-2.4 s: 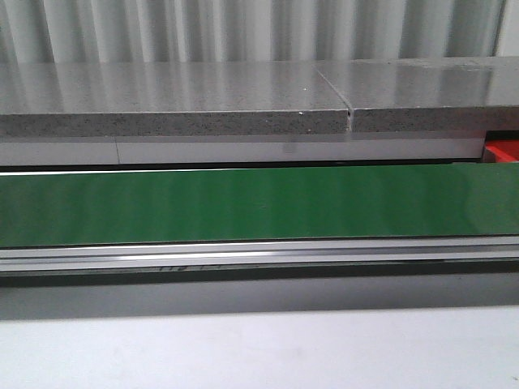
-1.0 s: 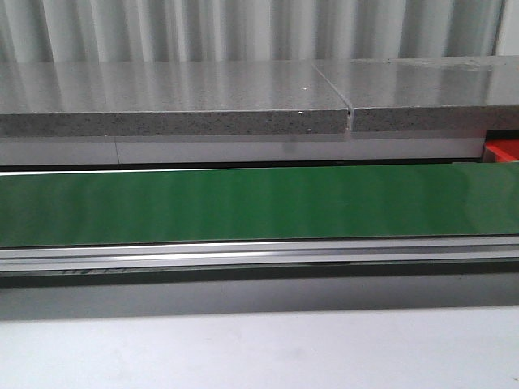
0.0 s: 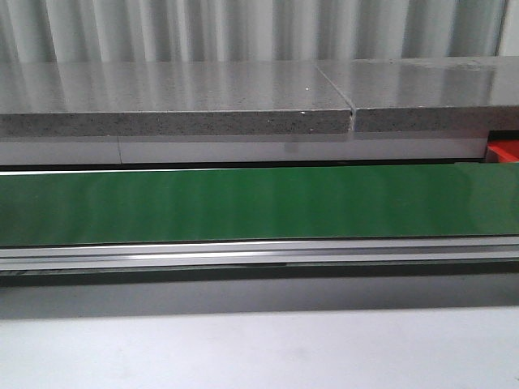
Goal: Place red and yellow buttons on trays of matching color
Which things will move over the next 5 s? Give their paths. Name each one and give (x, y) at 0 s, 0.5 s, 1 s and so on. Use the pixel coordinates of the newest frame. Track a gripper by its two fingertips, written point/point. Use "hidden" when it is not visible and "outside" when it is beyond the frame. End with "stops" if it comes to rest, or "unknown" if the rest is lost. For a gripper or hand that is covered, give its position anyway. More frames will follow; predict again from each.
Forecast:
yellow mushroom push button: hidden (1, 182) (18, 175) (35, 169) (67, 167) (98, 167) (127, 167) (157, 166) (187, 166) (217, 166) (248, 166)

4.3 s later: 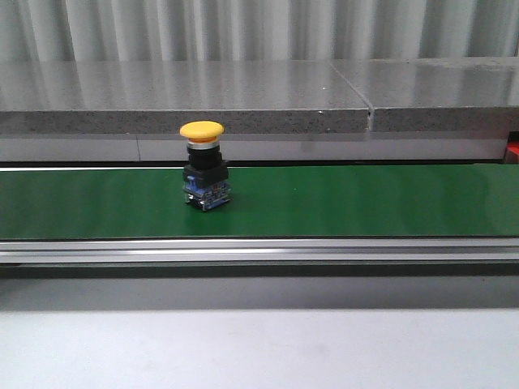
yellow mushroom push button: (205, 166) (236, 166) (266, 165) (298, 165) (330, 165) (360, 164) (388, 164) (419, 164) (452, 163) (482, 163) hidden
red mushroom push button: hidden hidden hidden (1, 182) (11, 175) (36, 173) (64, 173) (93, 172) (127, 172) (161, 171) (194, 171)
black robot gripper: outside outside outside outside outside outside outside outside (474, 135)/(498, 122) (458, 158)/(496, 160) outside

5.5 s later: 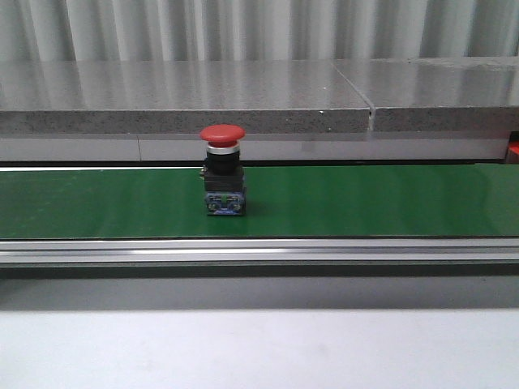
red mushroom push button: (223, 170) (255, 170) (288, 170) (322, 170) (356, 169) (388, 169) (421, 168) (454, 168) (480, 168) hidden hidden
black robot gripper: outside outside outside outside outside outside (497, 168)/(517, 158) (461, 168)/(506, 159) (464, 169)/(492, 161) outside outside

